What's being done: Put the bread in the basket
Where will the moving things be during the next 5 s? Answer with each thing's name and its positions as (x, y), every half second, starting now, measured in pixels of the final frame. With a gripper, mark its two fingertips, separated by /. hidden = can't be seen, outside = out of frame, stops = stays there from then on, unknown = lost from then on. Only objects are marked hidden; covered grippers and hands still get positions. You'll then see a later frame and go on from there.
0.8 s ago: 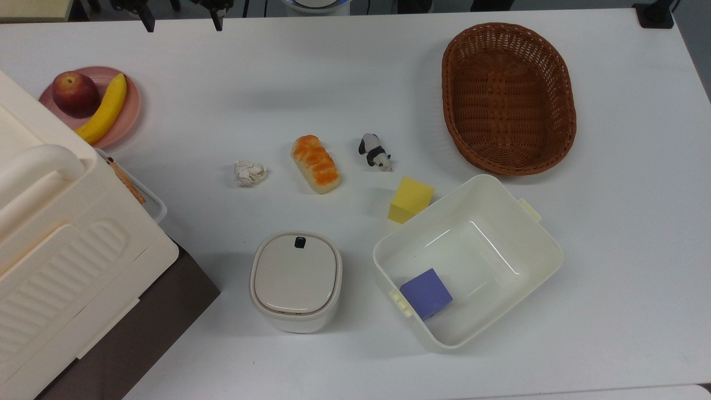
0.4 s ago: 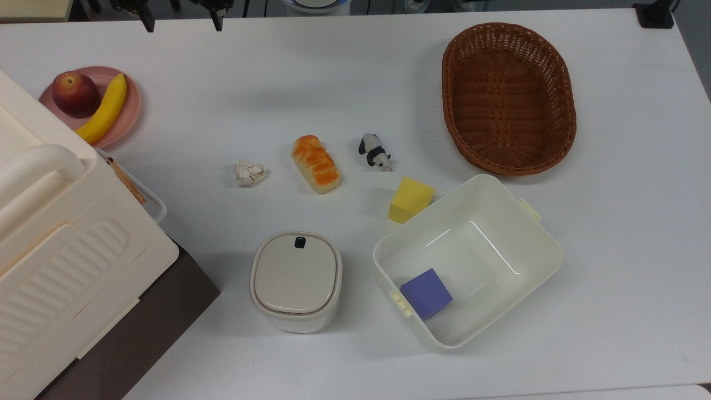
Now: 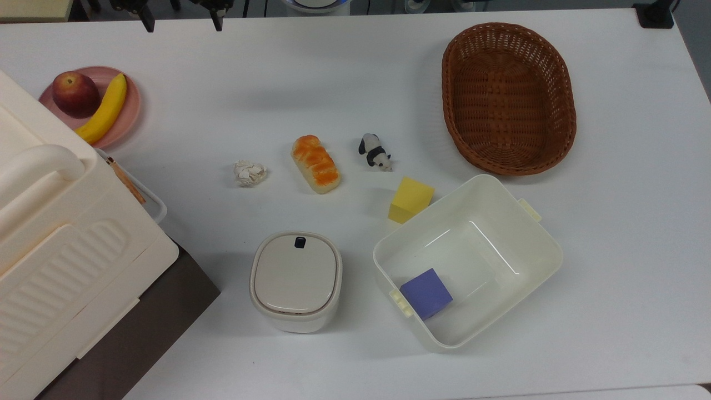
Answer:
gripper: (155, 29)/(218, 28) (155, 29)/(218, 28) (158, 31)/(220, 29) (163, 34)/(224, 32) (184, 44)/(244, 40) (216, 93)/(272, 87) (213, 102)/(269, 95) (214, 108)/(267, 102) (219, 122)/(258, 118) (225, 129)/(256, 126) (254, 144)/(303, 133)

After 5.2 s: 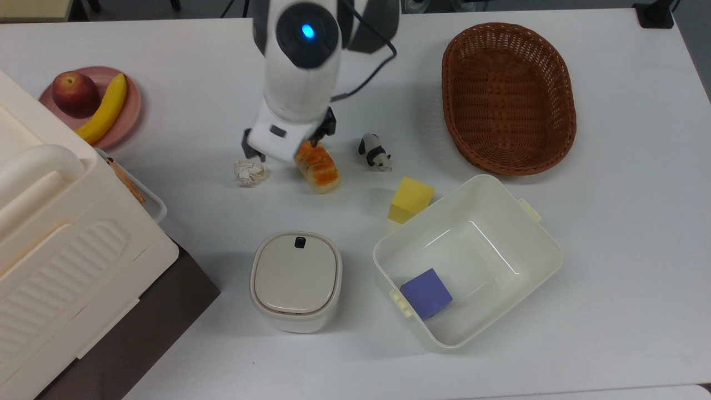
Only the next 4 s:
golden bread roll: (317, 163) (317, 163) (318, 152) (363, 130) (466, 101) (525, 80) (529, 94) stops
gripper: (262, 156)/(310, 143) (293, 169)/(334, 154) (303, 162)/(319, 156) (344, 136)/(354, 132) (460, 104)/(474, 97) (518, 67)/(549, 55) (492, 67)/(534, 56) (337, 55)/(397, 55) (227, 58)/(288, 65)

